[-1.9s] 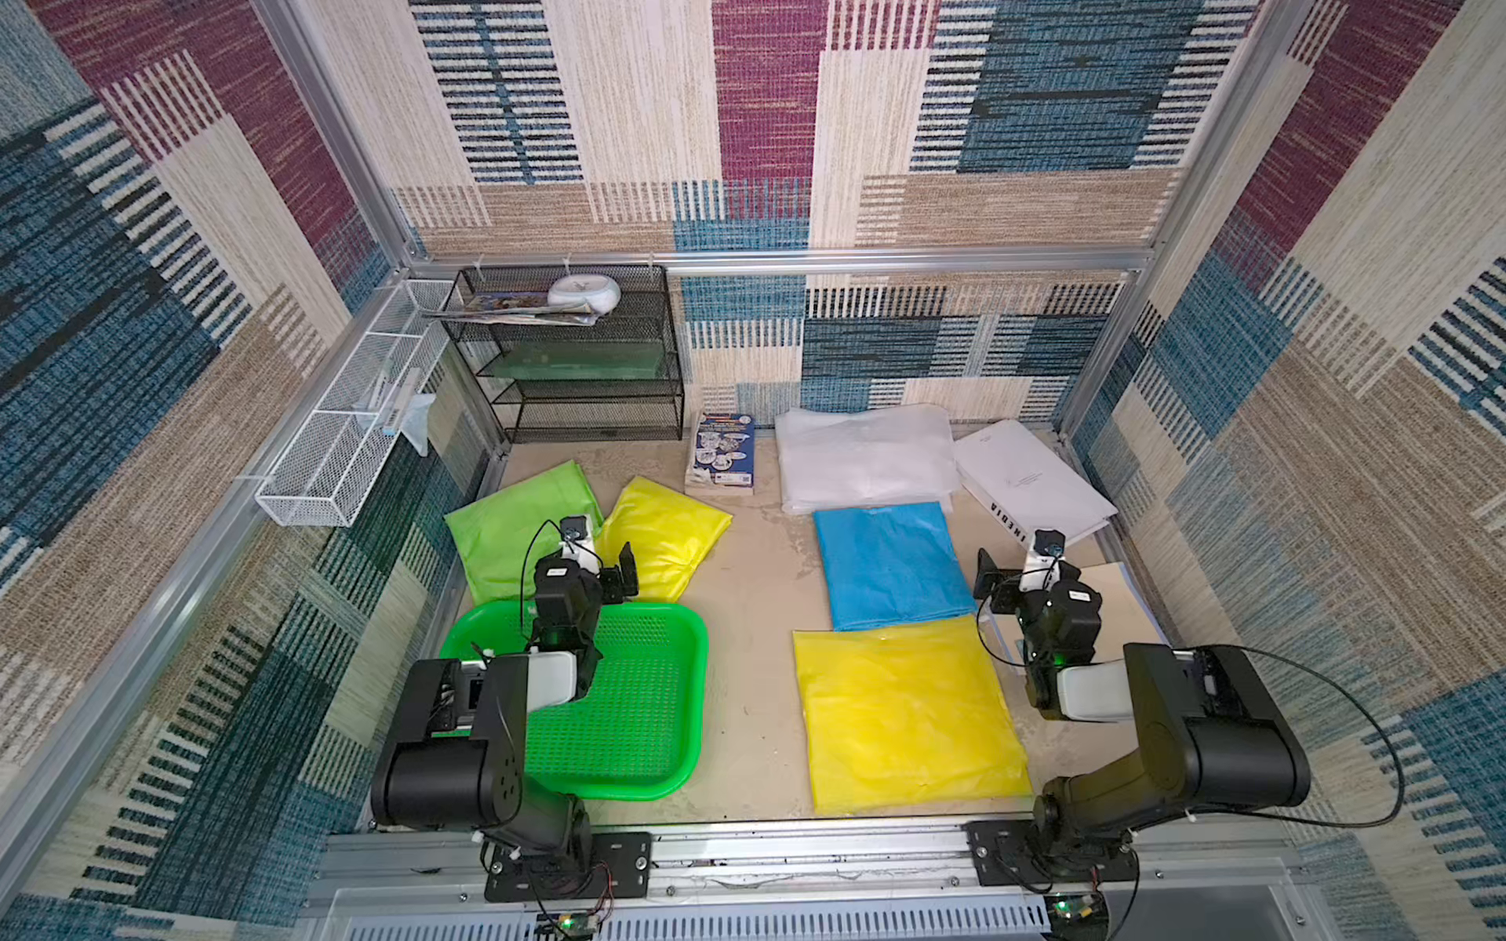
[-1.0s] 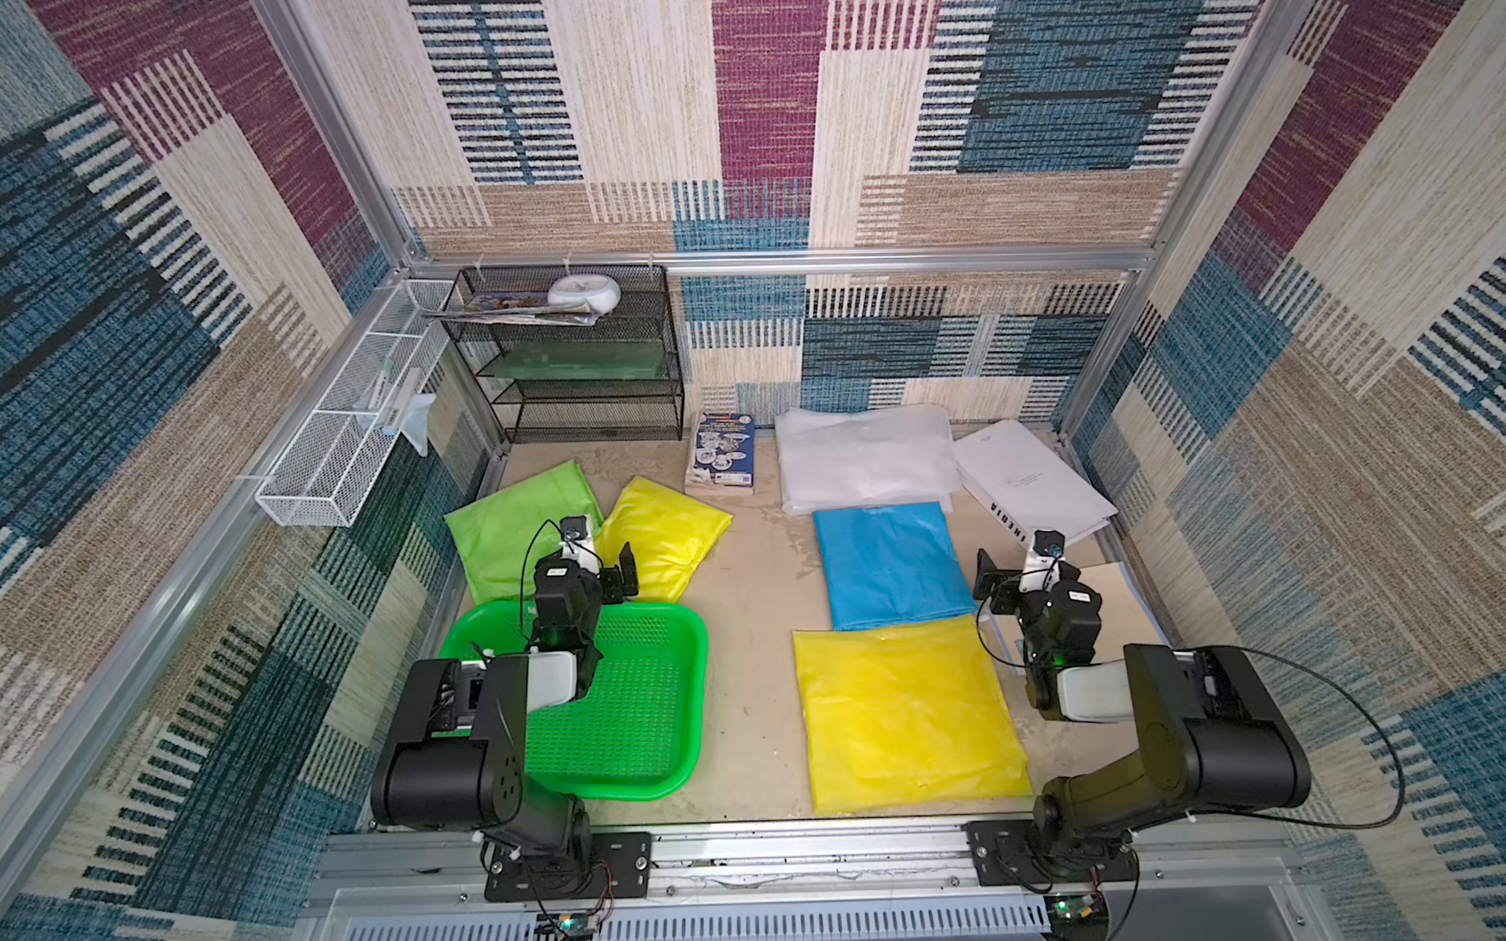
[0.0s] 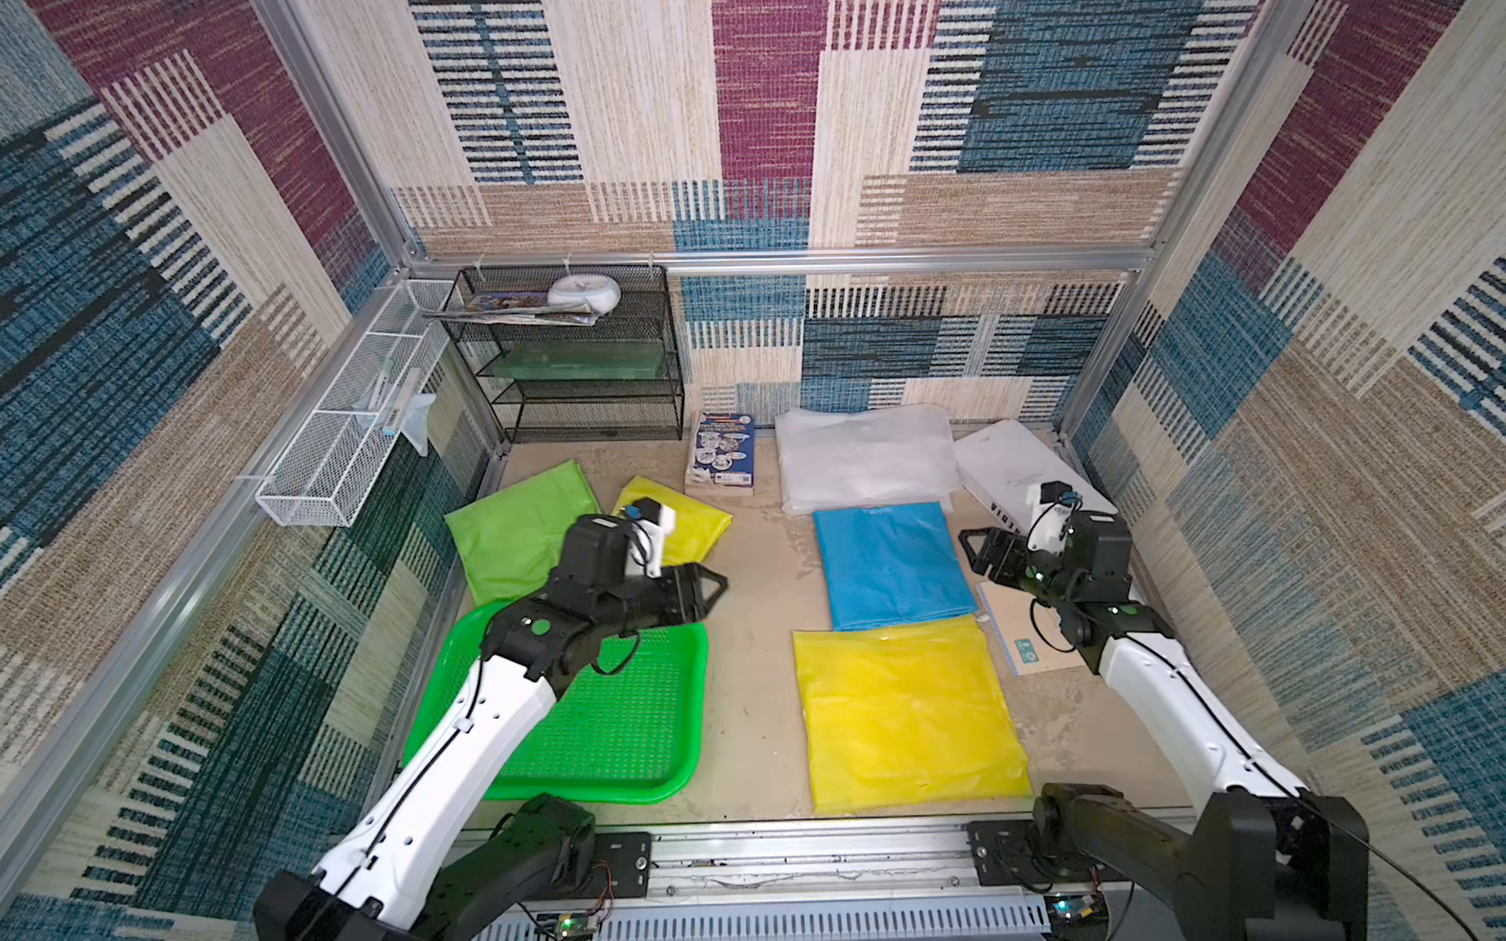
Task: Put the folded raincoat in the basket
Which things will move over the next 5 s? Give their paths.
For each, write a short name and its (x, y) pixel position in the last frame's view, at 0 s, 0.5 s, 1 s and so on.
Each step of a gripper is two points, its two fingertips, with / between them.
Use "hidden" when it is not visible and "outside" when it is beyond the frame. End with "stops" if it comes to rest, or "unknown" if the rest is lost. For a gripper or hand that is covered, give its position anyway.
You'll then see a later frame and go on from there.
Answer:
large yellow folded raincoat: (908, 713) (908, 713) (910, 713) (892, 712) (835, 710) (837, 709) (844, 700) (844, 669) (718, 636) (606, 634) (604, 668)
robot's left gripper: (690, 585)/(721, 579) (805, 713)/(839, 721) (801, 707)/(830, 709) (797, 701)/(798, 701) (746, 686)/(748, 686) (745, 690)/(747, 690) (746, 689)/(747, 690) (769, 647)/(771, 647) (619, 596)/(621, 596) (494, 607)/(496, 606) (502, 622)/(504, 621)
robot's right gripper: (963, 532)/(1000, 543) (956, 580)/(991, 596) (951, 590)/(986, 605) (948, 591)/(983, 605) (924, 635)/(949, 650) (915, 684)/(939, 702) (916, 703)/(919, 705) (925, 659)/(926, 660) (817, 600)/(819, 601) (671, 623)/(673, 624) (676, 679)/(678, 679)

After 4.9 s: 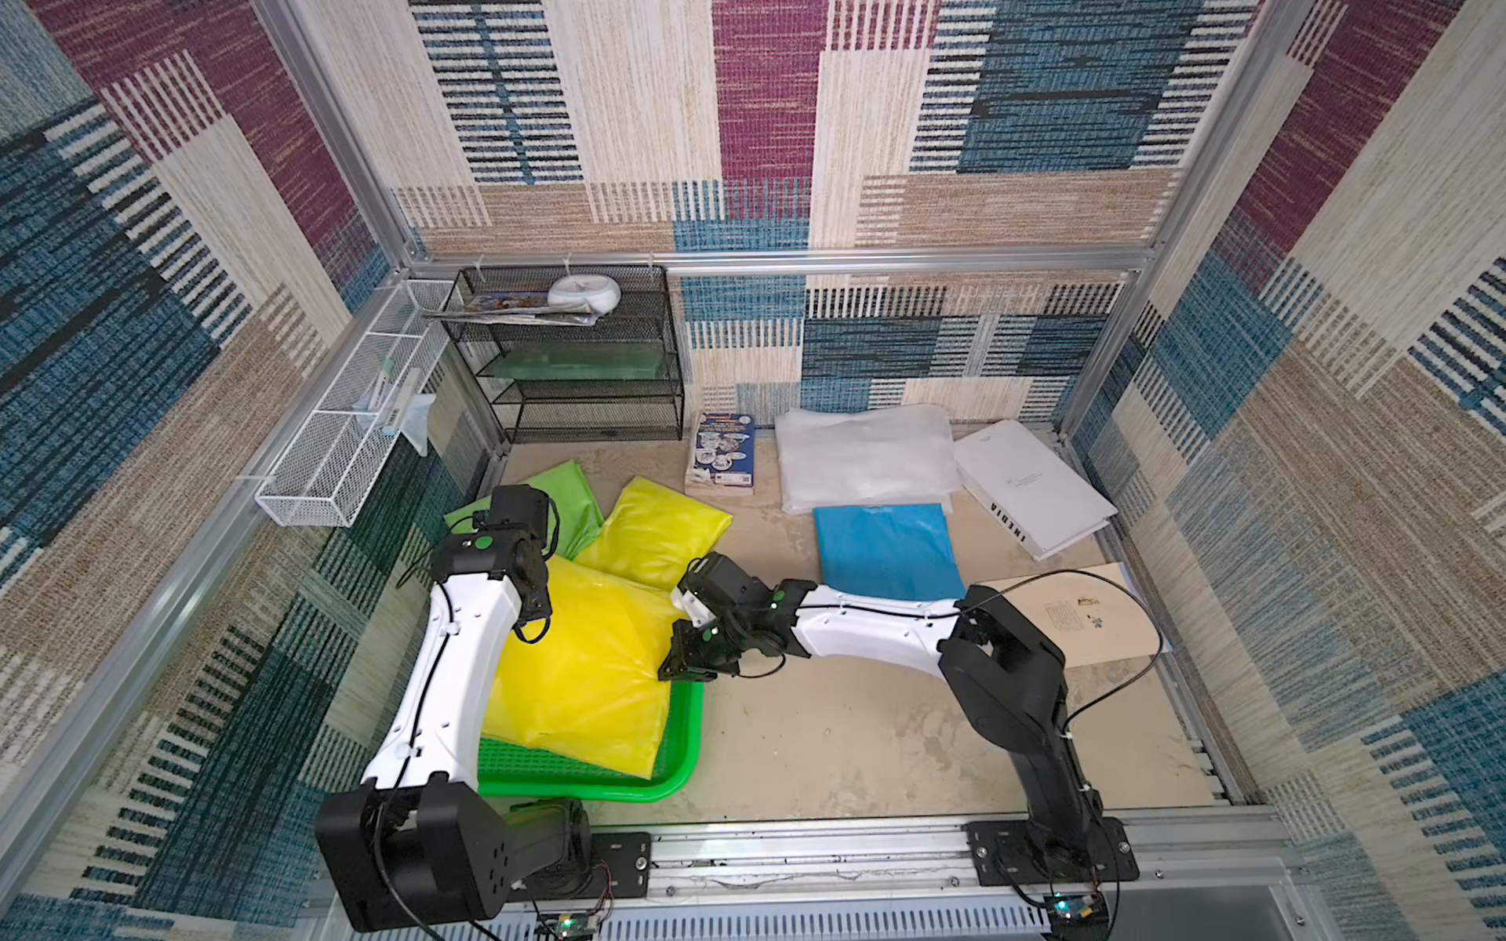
large yellow folded raincoat: (581, 666) (694, 675) (759, 688) (761, 707) stops
green plastic basket: (562, 699) (659, 701) (735, 712) (755, 715) stops
robot's left gripper: (492, 617)/(494, 616) (618, 641)/(620, 641) (688, 687)/(689, 686) (662, 694)/(663, 694) (653, 699)/(663, 700) (666, 671)/(685, 671) (712, 661)/(713, 661) (696, 650)/(699, 650) (695, 711)/(704, 711) (678, 737)/(700, 734) (760, 578)/(800, 574)
robot's right gripper: (661, 674)/(663, 674) (778, 672)/(780, 672) (867, 657)/(869, 657) (831, 698)/(833, 698) (841, 715)/(843, 714) (828, 659)/(856, 654) (817, 644)/(819, 644) (818, 638)/(820, 638) (816, 702)/(825, 699) (814, 727)/(834, 719) (906, 537)/(964, 547)

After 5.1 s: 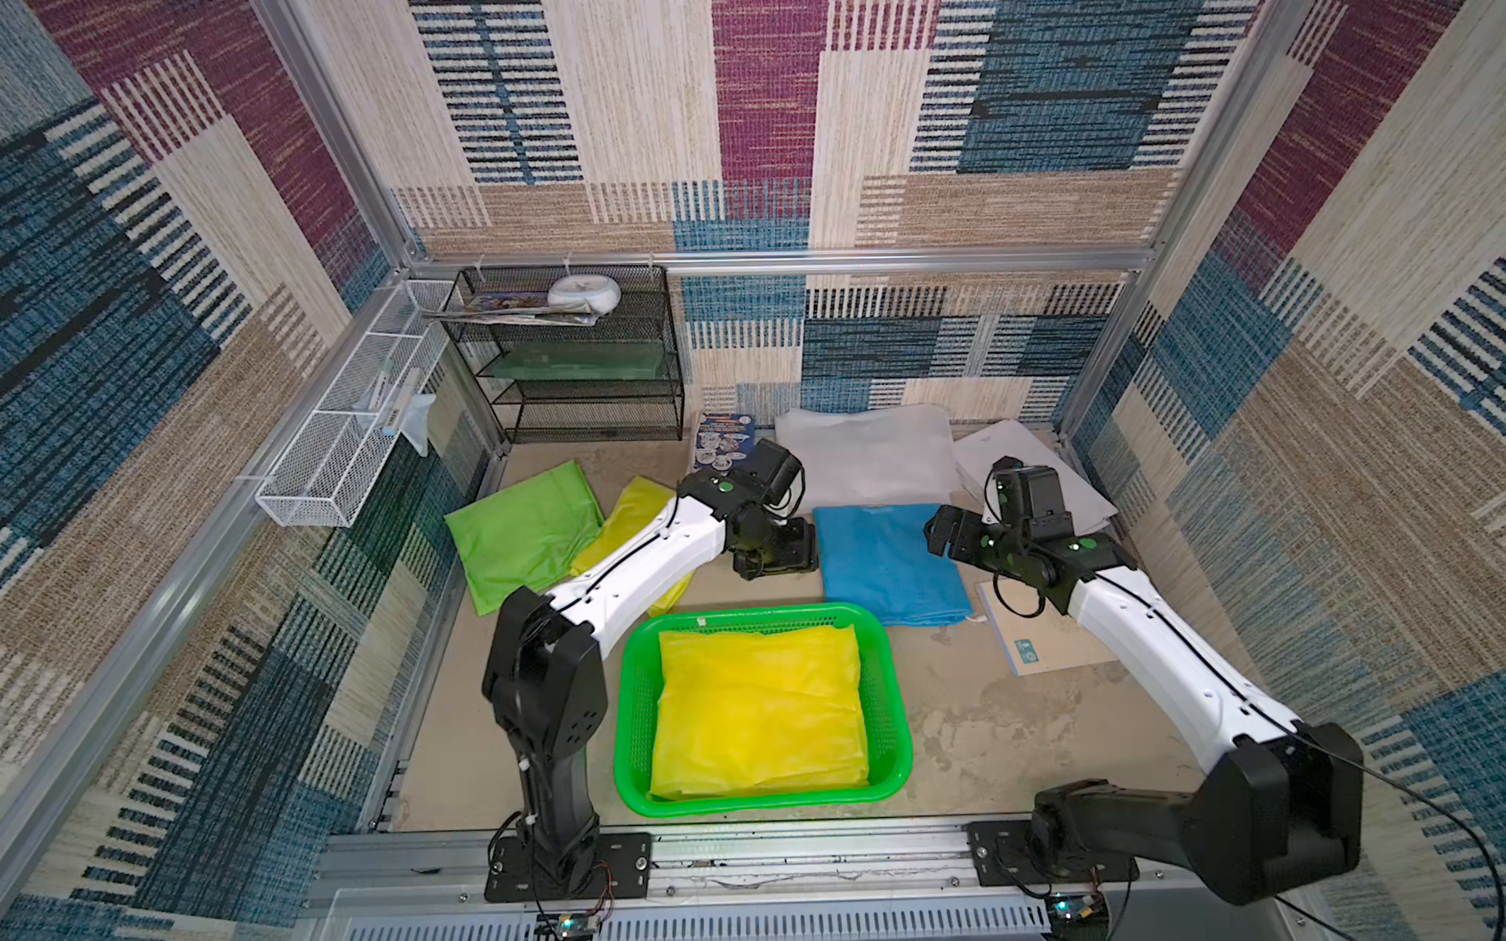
blue folded raincoat: (889, 565) (892, 565) (892, 565) (891, 565) (890, 565) (875, 563) (860, 564) (861, 539) (853, 524) (813, 587) (780, 668)
robot's left gripper: (779, 569)/(817, 565) (803, 571)/(837, 566) (797, 569)/(829, 565) (799, 564)/(831, 560) (814, 571)/(839, 566) (818, 565)/(820, 564) (802, 567)/(804, 566) (803, 542)/(805, 541) (792, 499)/(795, 499) (733, 587)/(736, 587) (703, 691)/(705, 690)
robot's right gripper: (926, 528)/(980, 545) (935, 538)/(976, 559) (935, 548)/(962, 565) (931, 544)/(959, 561) (925, 545)/(946, 558) (921, 549)/(942, 563) (900, 559)/(911, 568) (910, 540)/(912, 541) (916, 504)/(917, 505) (876, 575)/(877, 575) (845, 669)/(847, 669)

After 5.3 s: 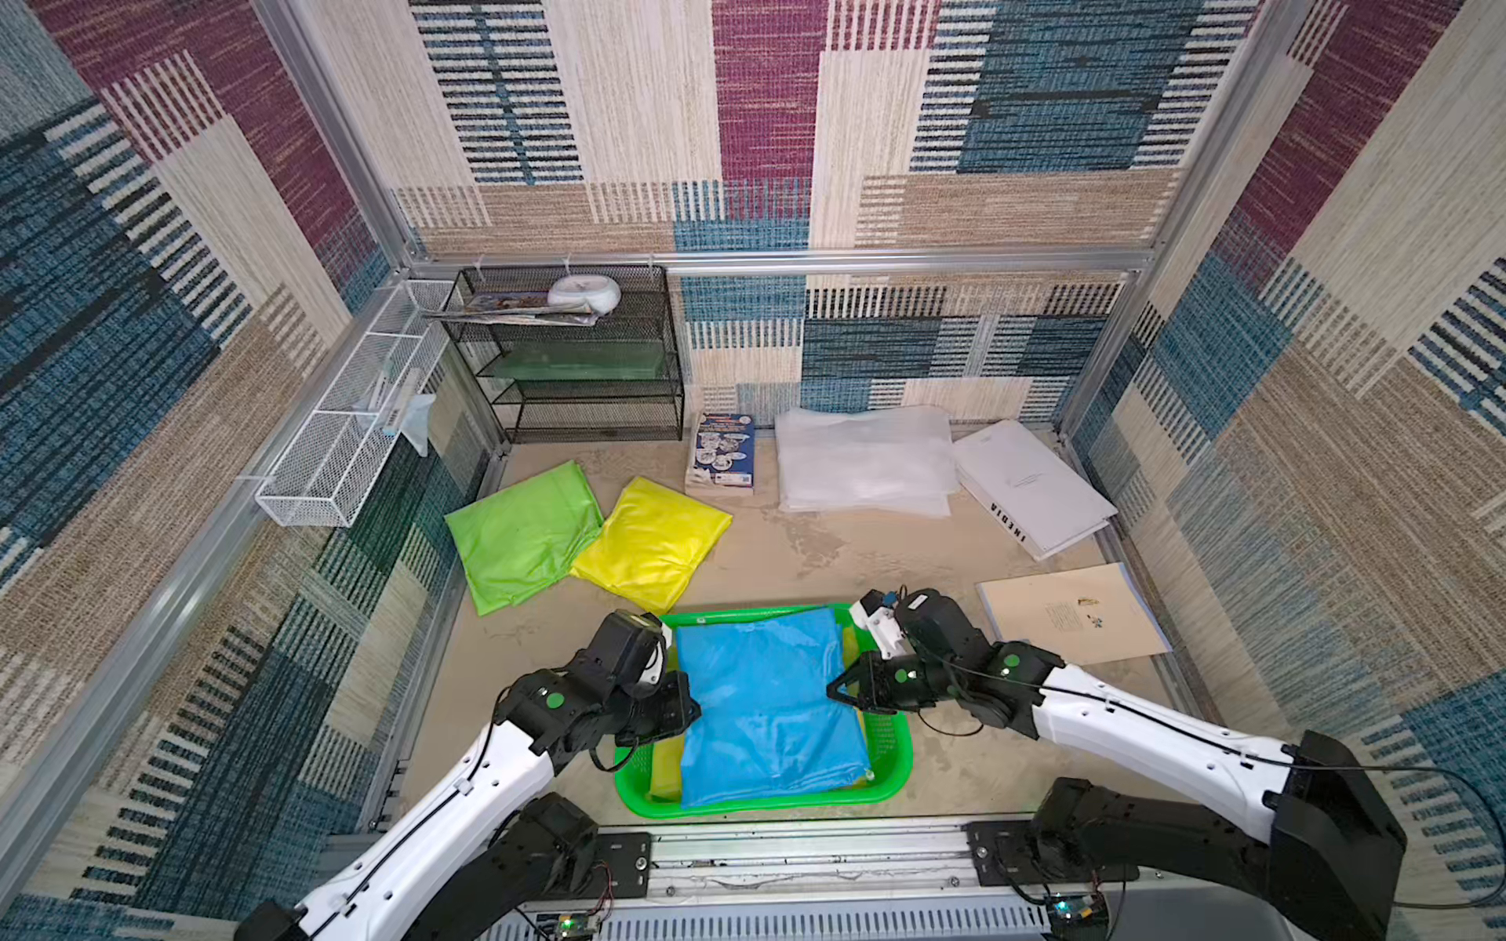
large yellow folded raincoat: (758, 710) (760, 710) (764, 709) (765, 708) (765, 708) (765, 708) (765, 708) (765, 708) (765, 708) (765, 708) (792, 698)
green plastic basket: (762, 708) (762, 708) (768, 706) (769, 706) (769, 706) (769, 706) (769, 706) (769, 706) (769, 706) (769, 706) (799, 695)
robot's left gripper: (693, 712)/(696, 711) (688, 712)/(691, 711) (668, 710)/(693, 703) (703, 669)/(705, 668) (705, 660)/(707, 660) (714, 665)/(720, 664) (705, 745)/(706, 745) (706, 685)/(713, 684) (703, 654)/(706, 654) (687, 633)/(711, 629) (671, 659)/(700, 655)
robot's right gripper: (831, 690)/(833, 690) (822, 700)/(825, 700) (815, 699)/(841, 701) (819, 663)/(829, 662) (809, 648)/(815, 648) (801, 663)/(806, 662) (824, 737)/(829, 735) (808, 673)/(814, 671) (823, 631)/(828, 631) (834, 607)/(875, 600) (883, 658)/(922, 653)

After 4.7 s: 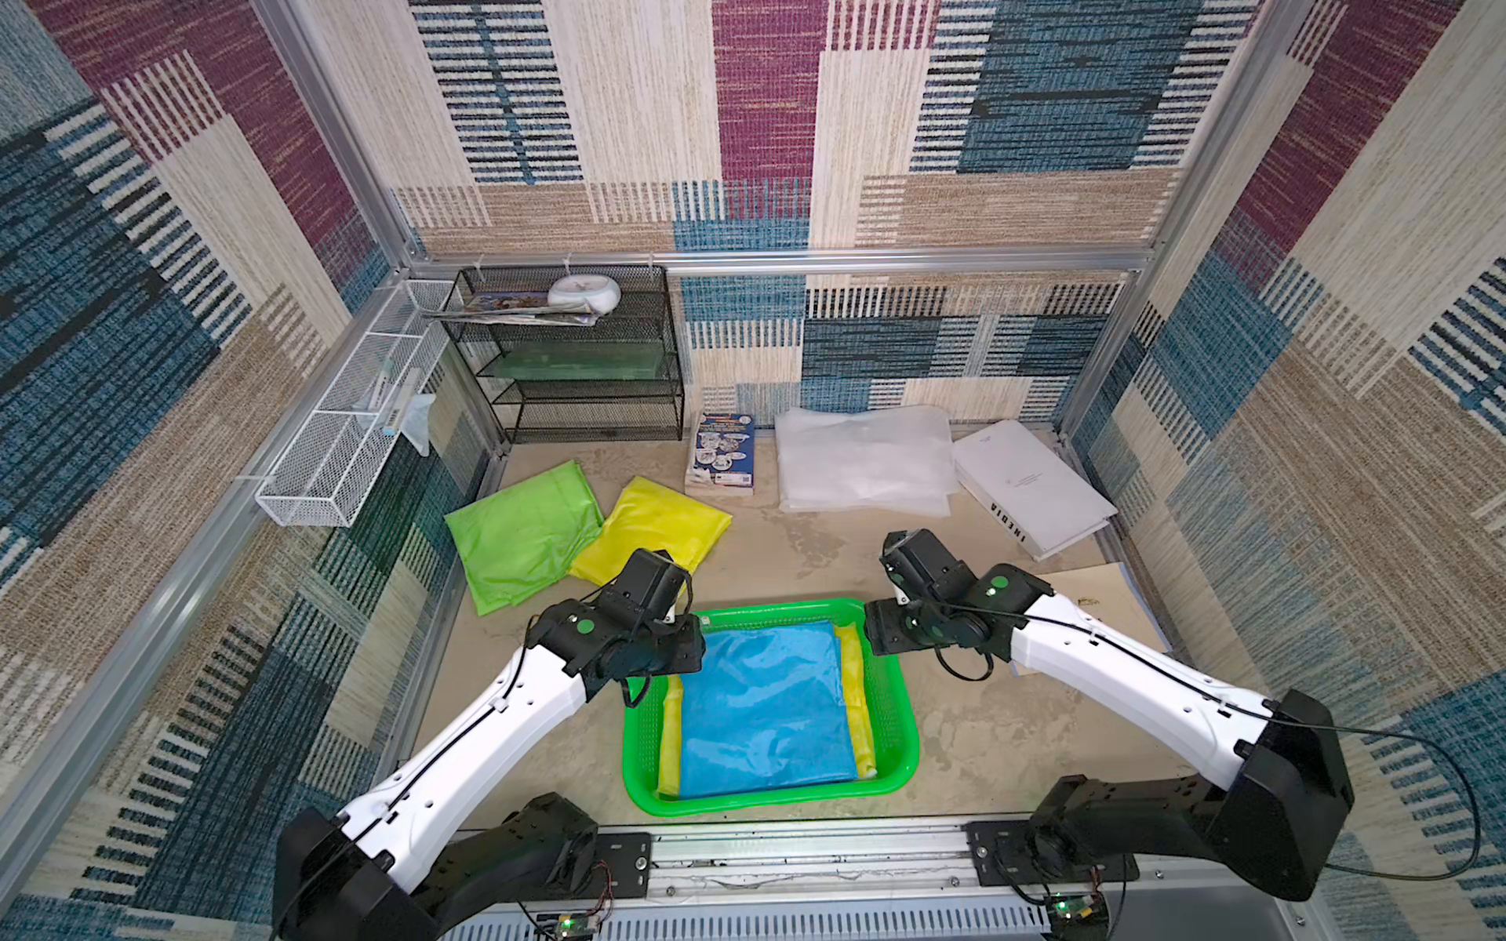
large yellow folded raincoat: (765, 708) (810, 691) (811, 660) stops
blue folded raincoat: (762, 706) (808, 691) (810, 658) stops
white folded raincoat: (866, 459) (866, 459) (866, 459) (866, 459) (866, 459) (864, 461) (850, 506) (850, 529) stops
green plastic basket: (769, 706) (818, 687) (818, 653) stops
robot's left gripper: (675, 649)/(703, 646) (675, 650)/(704, 647) (680, 644)/(708, 641) (692, 601)/(721, 597) (705, 562)/(731, 556) (710, 585)/(735, 577) (720, 568)/(743, 559) (742, 514)/(767, 505) (740, 533)/(766, 527) (756, 545)/(775, 539) (762, 537)/(765, 536)
robot's right gripper: (866, 631)/(911, 623) (915, 645)/(940, 645) (921, 623)/(932, 623) (910, 550)/(953, 556) (852, 456)/(880, 460) (850, 472)/(872, 476) (844, 528)/(861, 532) (842, 532)/(869, 539) (852, 522)/(883, 530) (870, 516)/(902, 525) (924, 501)/(950, 518)

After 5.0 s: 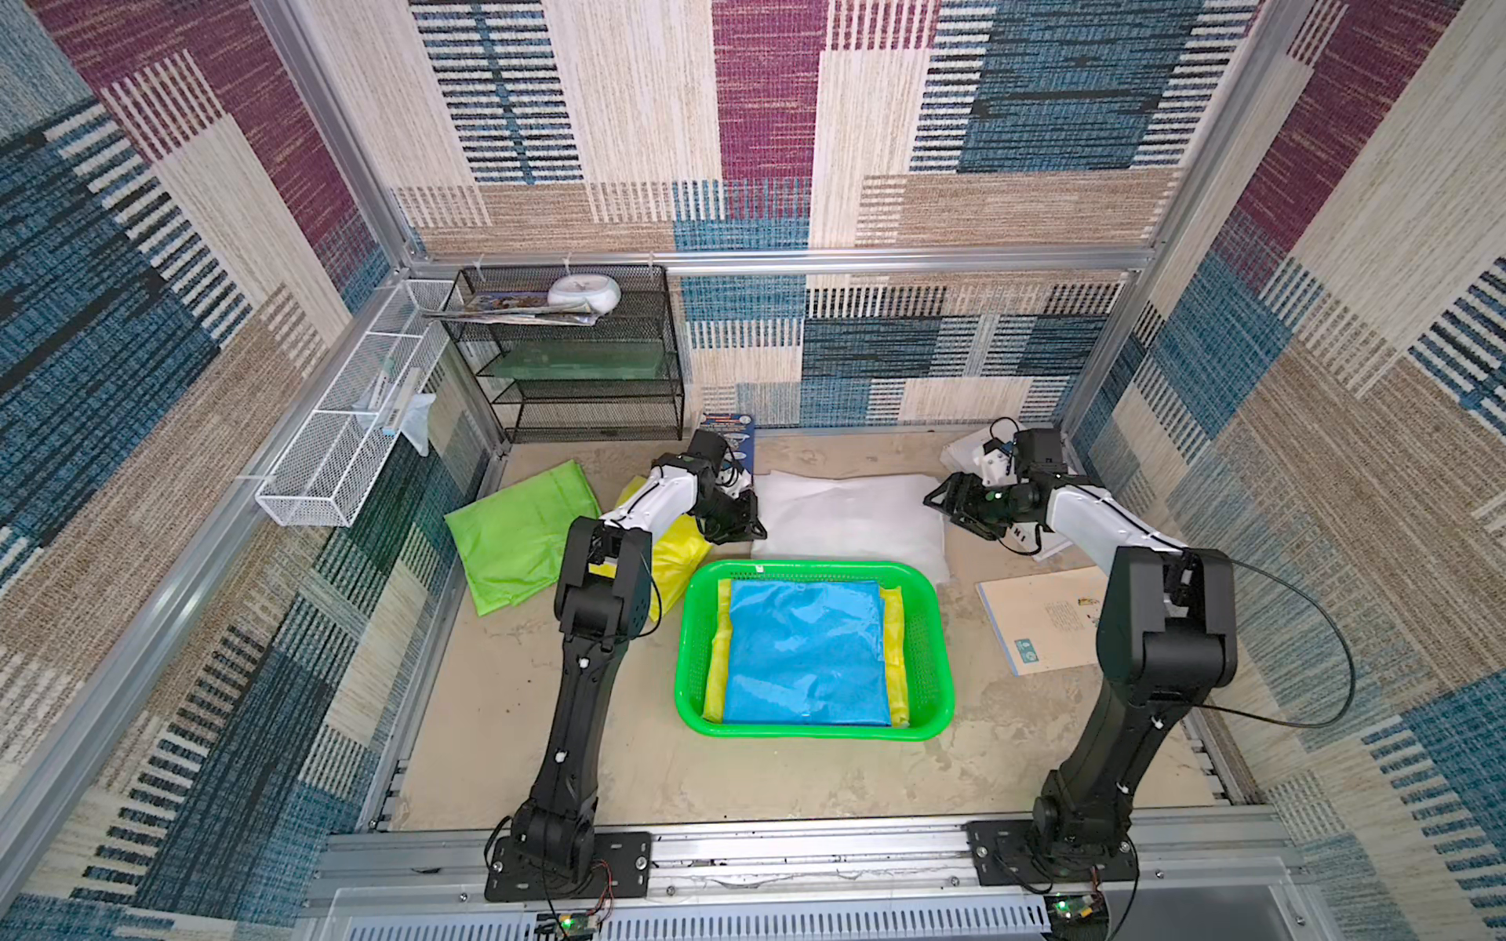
white folded raincoat: (850, 527) (847, 529) (845, 529) (850, 489) (836, 552) (822, 619) (820, 645) stops
robot's left gripper: (762, 537)/(765, 536) (757, 538)/(764, 535) (760, 534)/(763, 533) (765, 491)/(768, 490) (749, 472)/(753, 470) (707, 627)/(711, 625) (708, 650)/(712, 649) (710, 640)/(714, 639) (706, 651)/(711, 650) (692, 640)/(713, 637) (702, 627)/(713, 625)
robot's right gripper: (924, 501)/(950, 518) (913, 533)/(930, 549) (915, 538)/(915, 538) (925, 486)/(926, 488) (931, 459)/(933, 460) (917, 611)/(918, 612) (911, 638)/(913, 639) (910, 636)/(912, 637) (907, 646)/(909, 647) (900, 635)/(920, 645) (936, 622)/(958, 626)

